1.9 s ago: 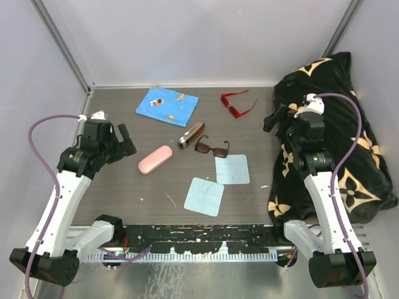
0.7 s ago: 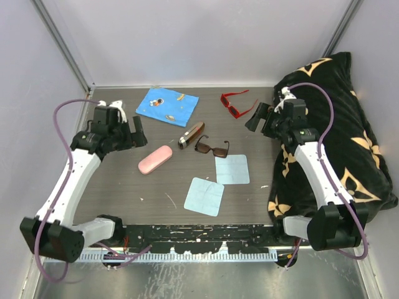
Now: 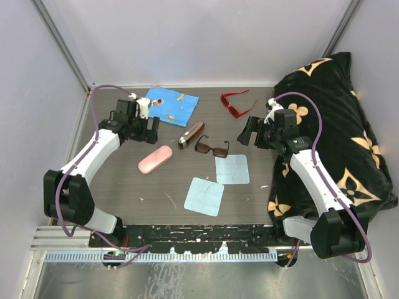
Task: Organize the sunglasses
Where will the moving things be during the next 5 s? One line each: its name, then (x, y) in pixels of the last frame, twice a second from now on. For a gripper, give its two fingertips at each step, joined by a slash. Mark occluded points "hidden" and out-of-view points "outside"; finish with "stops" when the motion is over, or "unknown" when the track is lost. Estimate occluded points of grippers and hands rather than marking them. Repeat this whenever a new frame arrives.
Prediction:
pink glasses case: (155, 159) (155, 159) (155, 159) (155, 159) (160, 161) (163, 167) (166, 171) stops
robot's left gripper: (137, 135)/(157, 139) (143, 140)/(160, 151) (150, 146)/(164, 158) (151, 154)/(162, 163) (153, 154)/(165, 159) (158, 163)/(171, 163) (157, 170)/(172, 166) (155, 162)/(176, 156) (137, 119)/(159, 107) (117, 104)/(136, 90) (112, 104)/(130, 90)
robot's right gripper: (238, 139)/(257, 142) (237, 141)/(256, 143) (236, 142)/(254, 143) (236, 142)/(254, 144) (239, 140)/(258, 144) (243, 139)/(262, 145) (243, 139)/(262, 145) (246, 139)/(266, 145) (224, 130)/(246, 132) (176, 153)/(198, 151) (167, 158)/(188, 159)

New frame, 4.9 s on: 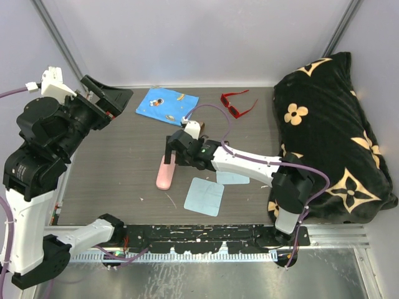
pink glasses case: (166, 171) (166, 171) (166, 171) (166, 171) (166, 171) (166, 171) (166, 171) (167, 171) (172, 167) (189, 158) (202, 145)
robot's left gripper: (112, 104)/(130, 90) (110, 104)/(128, 89) (101, 117)/(122, 104) (94, 126)/(117, 114) (95, 127)/(118, 115) (97, 127)/(120, 116) (98, 127)/(121, 116) (98, 126)/(121, 115) (103, 136)/(128, 127) (122, 155)/(147, 149) (131, 151)/(154, 147)
robot's right gripper: (168, 158)/(189, 159) (162, 159)/(183, 161) (160, 157)/(181, 160) (161, 161)/(182, 165) (161, 165)/(179, 168) (160, 169)/(176, 171) (159, 169)/(175, 169) (160, 171)/(175, 171) (163, 171)/(177, 169) (183, 157)/(199, 154) (198, 150)/(213, 146)

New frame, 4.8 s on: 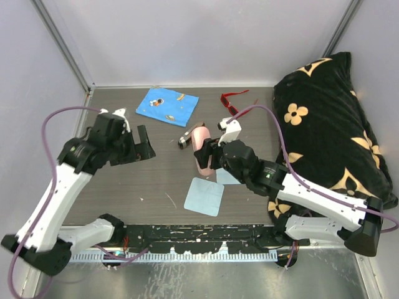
pink glasses case: (203, 151) (201, 133) (200, 120) (198, 117) (196, 116) (192, 118) (189, 118) (187, 116) (188, 122) (184, 135) (170, 159)
robot's left gripper: (131, 158)/(154, 153) (145, 145)/(163, 144) (166, 119)/(176, 127) (180, 106)/(185, 117) (189, 106)/(192, 119) (190, 106)/(193, 119) (191, 108)/(193, 116) (178, 104)/(186, 108) (164, 107)/(182, 114) (121, 126)/(146, 126) (89, 146)/(117, 140)
robot's right gripper: (196, 152)/(211, 148) (205, 129)/(216, 126) (197, 123)/(200, 115) (198, 121)/(198, 112) (195, 121)/(193, 112) (191, 124)/(190, 114) (191, 124)/(189, 115) (190, 115)/(196, 109) (194, 114)/(203, 110) (184, 135)/(197, 126) (168, 168)/(174, 153)

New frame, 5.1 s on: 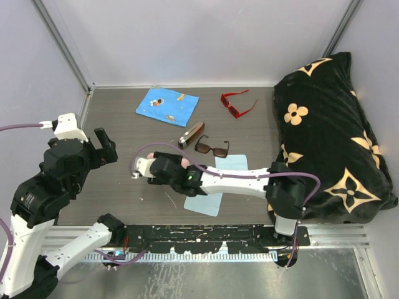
pink glasses case: (168, 163) (170, 164) (171, 166) (171, 171) hidden (170, 178) (170, 178) (171, 177) (173, 173) (177, 163) (179, 160)
robot's left gripper: (86, 148)/(115, 142) (84, 149)/(112, 143) (85, 150)/(114, 143) (86, 151)/(114, 143) (88, 151)/(116, 144) (95, 154)/(122, 148) (106, 156)/(133, 151) stops
robot's right gripper: (166, 170)/(170, 155) (168, 168)/(170, 154) (171, 171)/(172, 157) (171, 175)/(173, 160) (162, 188)/(166, 168) (171, 165)/(180, 152) (174, 172)/(181, 163) (176, 173)/(180, 166) (178, 166)/(178, 163) (180, 156)/(181, 152) (175, 157)/(176, 145)

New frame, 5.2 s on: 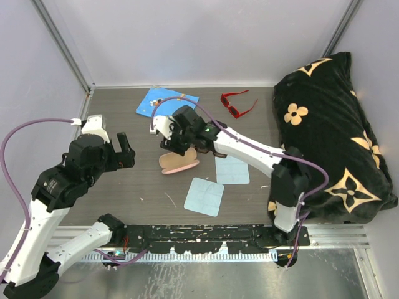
light blue cleaning cloth: (204, 197) (204, 197) (204, 197) (204, 197) (202, 199) (199, 203) stops
robot's left gripper: (108, 154)/(135, 151) (123, 154)/(147, 153) (131, 167)/(154, 164) (131, 169)/(154, 165) (133, 170)/(155, 166) (135, 171)/(157, 167) (154, 182)/(174, 181) (169, 183)/(183, 183) (172, 185)/(182, 186) (171, 186)/(179, 186) (168, 186)/(177, 186)
robot's right gripper: (172, 150)/(175, 137) (198, 156)/(210, 149) (197, 185)/(207, 181) (184, 201)/(192, 197) (181, 207)/(190, 202) (181, 219)/(190, 211) (201, 187)/(210, 183) (208, 189)/(216, 186) (209, 190)/(217, 187) (208, 189)/(214, 186) (208, 189)/(213, 187)

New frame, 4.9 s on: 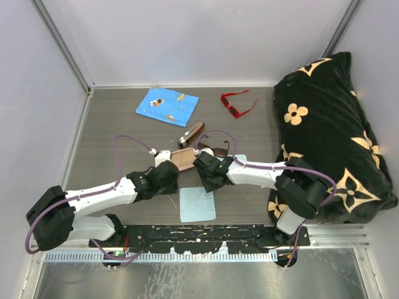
light blue cleaning cloth: (198, 204) (198, 204) (198, 204) (198, 204) (198, 204) (198, 204) (197, 203) (197, 201) (198, 198) (198, 196) (198, 194)
robot's left gripper: (169, 186)/(177, 186) (165, 186)/(178, 186) (172, 189)/(184, 189) (179, 187)/(186, 187) (180, 188)/(187, 189) (180, 190)/(186, 191) (184, 190)/(185, 191) (184, 187)/(184, 187) (183, 184)/(184, 184) (184, 183)/(185, 184) (186, 179)/(186, 180)
robot's right gripper: (208, 189)/(213, 187) (208, 190)/(210, 189) (209, 189)/(209, 189) (208, 189)/(209, 189) (209, 189)/(209, 189) (209, 189)/(209, 189) (209, 189)/(209, 189) (207, 182)/(207, 182) (206, 178)/(207, 178) (208, 181)/(208, 181) (210, 178)/(210, 178)

